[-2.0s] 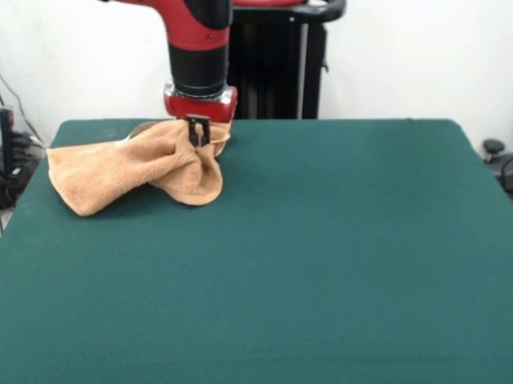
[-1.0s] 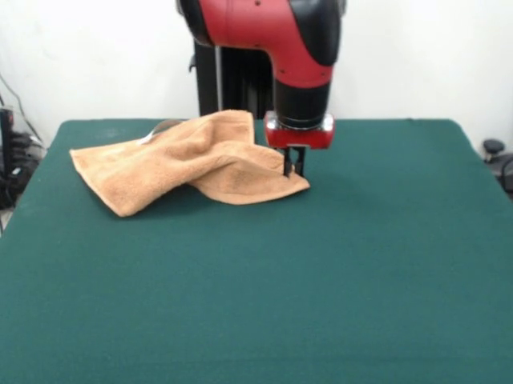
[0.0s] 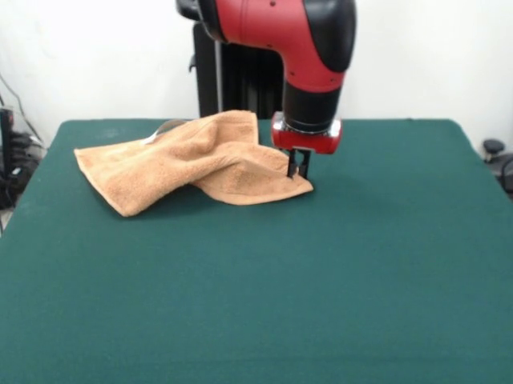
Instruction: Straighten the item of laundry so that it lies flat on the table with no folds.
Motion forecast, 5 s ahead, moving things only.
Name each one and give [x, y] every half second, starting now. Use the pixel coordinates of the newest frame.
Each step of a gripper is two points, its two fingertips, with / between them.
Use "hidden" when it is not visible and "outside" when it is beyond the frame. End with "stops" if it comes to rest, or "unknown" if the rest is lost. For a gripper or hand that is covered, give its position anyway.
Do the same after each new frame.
gripper: [298, 178]/[298, 178] [298, 179]/[298, 179] [298, 179]/[298, 179] [298, 178]/[298, 178] [299, 178]/[297, 178] [307, 180]/[283, 175] [305, 180]/[281, 175] [294, 174]/[269, 169] [283, 169]/[257, 163] [281, 169]/[254, 163] [256, 165]/[230, 159]

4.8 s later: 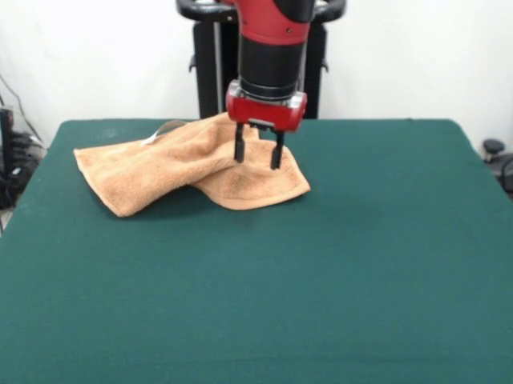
gripper: [271, 167]/[245, 161] [235, 162]/[210, 155] [228, 160]/[203, 153] [228, 159]/[203, 153] [237, 160]/[212, 154] [247, 160]/[221, 155] [249, 163]/[223, 158] [254, 174]/[229, 169] [255, 179]/[230, 174] [255, 180]/[230, 175] [255, 171]/[230, 166]

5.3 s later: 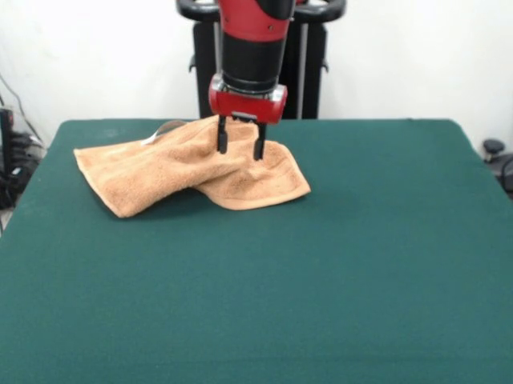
gripper: [255, 159]/[229, 154] [253, 150]/[227, 145] [252, 148]/[225, 143] [249, 151]/[223, 145] [244, 163]/[218, 157] [239, 175]/[213, 169] [247, 187]/[220, 182] [257, 194]/[232, 189] [254, 196]/[229, 191] [251, 196]/[226, 191] [249, 198]/[224, 193]

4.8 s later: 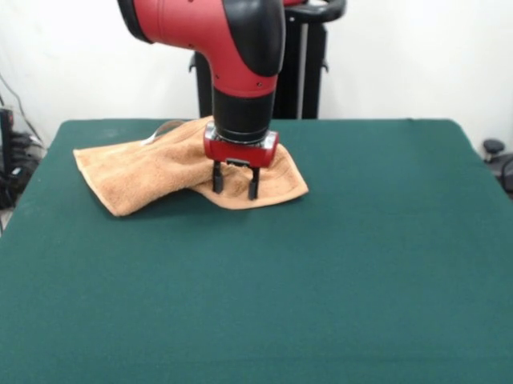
gripper: [250, 197]/[225, 193] [249, 198]/[224, 193] [249, 198]/[224, 194] [248, 199]/[223, 195] [248, 199]/[223, 195] [248, 199]/[223, 195] [248, 199]/[223, 195] [247, 199]/[223, 195] [234, 198]/[233, 198] stops

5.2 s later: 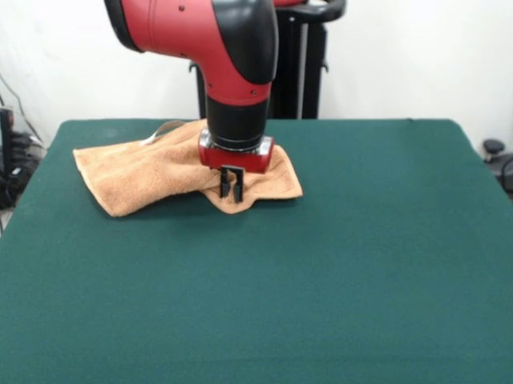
orange towel: [187, 166] [186, 166] [186, 166] [185, 167] [185, 167] [183, 168] [176, 170] [164, 169] [163, 165] [165, 163] [165, 158]
gripper: [234, 200]/[234, 200] [233, 201]/[232, 201] [232, 203]/[232, 203] [232, 203]/[232, 203] [231, 203]/[231, 203] [230, 203]/[230, 203] [209, 213]/[209, 213] [191, 191]/[190, 191] [195, 177]/[194, 177] [203, 172]/[202, 172] [200, 151]/[200, 151]

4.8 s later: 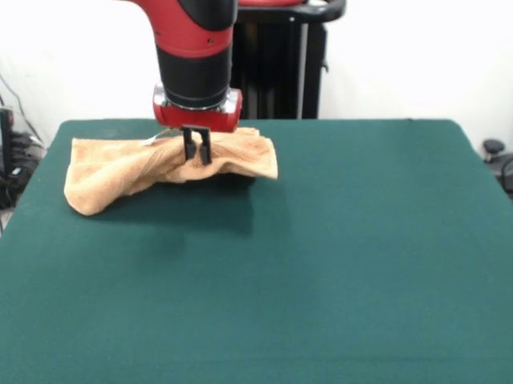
orange towel: [165, 159] [165, 155] [168, 146] [169, 154] [177, 163] [187, 169] [189, 165] [197, 158] [214, 155] [220, 157] [230, 158]
gripper: [202, 162]/[201, 162] [200, 139]/[199, 139] [202, 122]/[202, 122] [203, 121]/[203, 121] [224, 176]/[223, 176] [241, 206]/[241, 206] [238, 183]/[237, 183] [261, 150]/[260, 150] [293, 149]/[293, 149] [299, 157]/[299, 157] [304, 161]/[304, 161]

